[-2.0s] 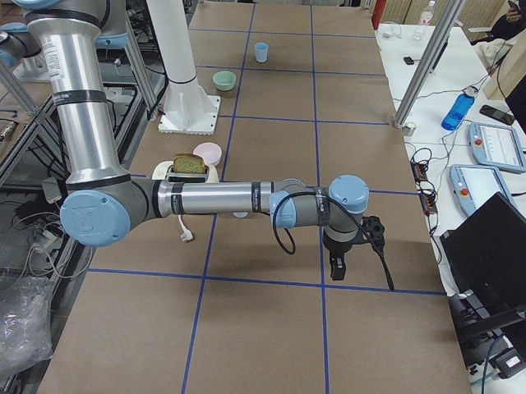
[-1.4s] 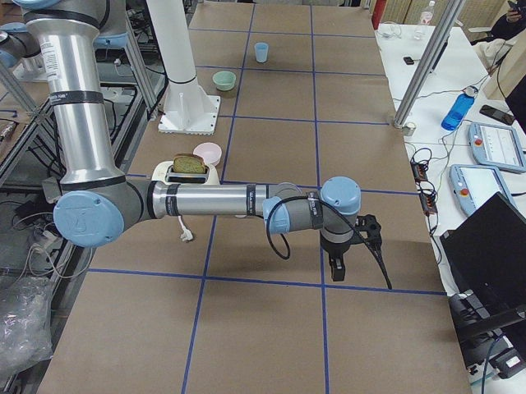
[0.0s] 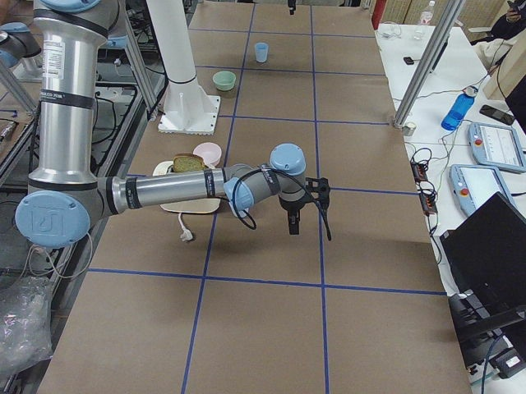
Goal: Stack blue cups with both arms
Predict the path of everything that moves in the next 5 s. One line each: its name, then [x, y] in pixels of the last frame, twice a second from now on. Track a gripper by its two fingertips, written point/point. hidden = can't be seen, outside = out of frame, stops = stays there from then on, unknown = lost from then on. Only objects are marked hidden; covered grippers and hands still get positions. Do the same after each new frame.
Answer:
light blue cup: [261, 53] [261, 53] [261, 53] [261, 53] [261, 53] [261, 53] [261, 53] [261, 53] [261, 53] [265, 56] [271, 64]
robot's left gripper: [298, 6]/[295, 11] [293, 16]/[291, 20] [285, 22]/[283, 27] [278, 29]/[276, 34] [275, 33]/[272, 39] [270, 36]/[267, 42] [267, 39]/[264, 45] [267, 40]/[263, 47] [266, 45]/[265, 47] [266, 48]/[266, 48] [272, 57]/[272, 57]
robot's right gripper: [296, 207]/[297, 232] [285, 201]/[285, 225] [268, 197]/[268, 220] [256, 196]/[256, 218] stops

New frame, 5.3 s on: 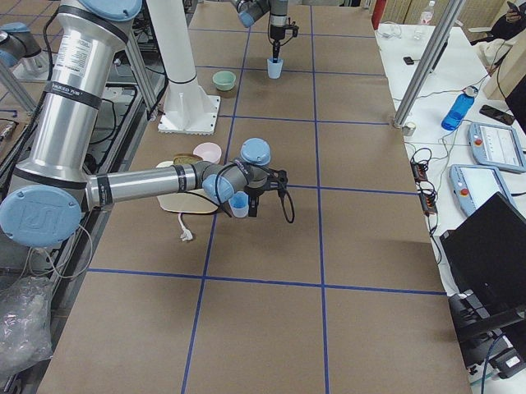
light blue cup: [275, 68] [279, 72] [279, 79] [279, 85] [280, 86] [280, 88] [281, 92] [282, 98] [283, 105] [281, 108] [279, 111]
light blue cup: [239, 204] [239, 204] [239, 204] [240, 204] [242, 202] [244, 200] [251, 194] [262, 184] [273, 175] [278, 170] [282, 167]
robot's left gripper: [277, 62]/[277, 62] [282, 66]/[282, 66] [280, 76]/[280, 76] [282, 80]/[282, 80] [282, 83]/[282, 83] [281, 83]/[281, 83] [283, 85]/[283, 85] [285, 92]/[285, 92] [284, 99]/[284, 99] [283, 101]/[283, 101] [281, 104]/[281, 104]
robot's right gripper: [255, 192]/[253, 214] [253, 191]/[252, 212] [251, 191]/[249, 212] [244, 194]/[243, 216] [242, 200]/[242, 219] [242, 204]/[242, 213] [244, 204]/[244, 205] [252, 197]/[252, 198] [270, 182]/[270, 183] [279, 174]/[279, 175] [281, 173]/[281, 174]

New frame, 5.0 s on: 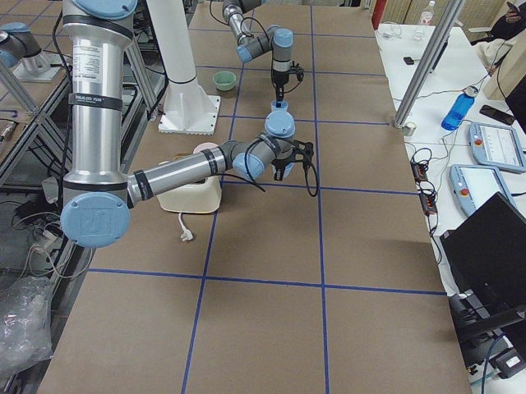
light blue cup: [283, 167] [286, 162] [290, 158] [297, 135] [305, 108] [299, 100] [292, 95] [287, 92] [287, 92] [285, 94] [283, 97]
robot's left gripper: [281, 105]/[281, 105] [281, 105]/[281, 107] [281, 96]/[282, 103] [290, 67]/[291, 72] [318, 30]/[317, 34] [341, 3]/[338, 8] outside stops
robot's right gripper: [281, 173]/[281, 174] [282, 173]/[281, 174] [287, 166]/[286, 167] [307, 128]/[307, 128] [305, 111]/[305, 111] [296, 105]/[296, 105] [290, 98]/[289, 98] [284, 96]/[284, 96] [284, 96]/[284, 97] [283, 99]/[283, 99] [281, 101]/[281, 102]

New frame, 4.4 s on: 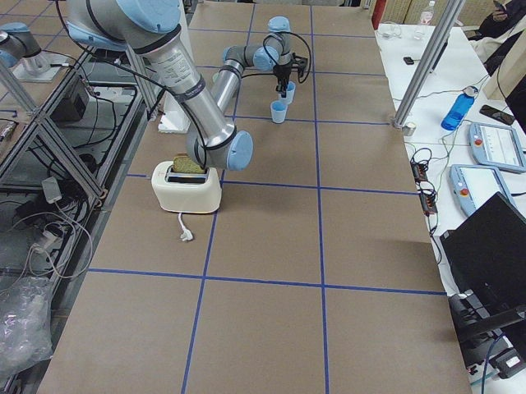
light blue cup: [286, 93] [284, 96] [282, 97] [281, 97] [280, 100] [280, 105] [279, 109] stops
robot's right gripper: [284, 98]/[283, 98] [282, 101]/[281, 101] [281, 101]/[281, 102] [280, 101]/[280, 101] [281, 101]/[281, 101] [282, 99]/[281, 103] [288, 89]/[284, 103] [314, 96]/[312, 112] [329, 143]/[332, 162] [340, 201]/[344, 228] [339, 242]/[344, 272]

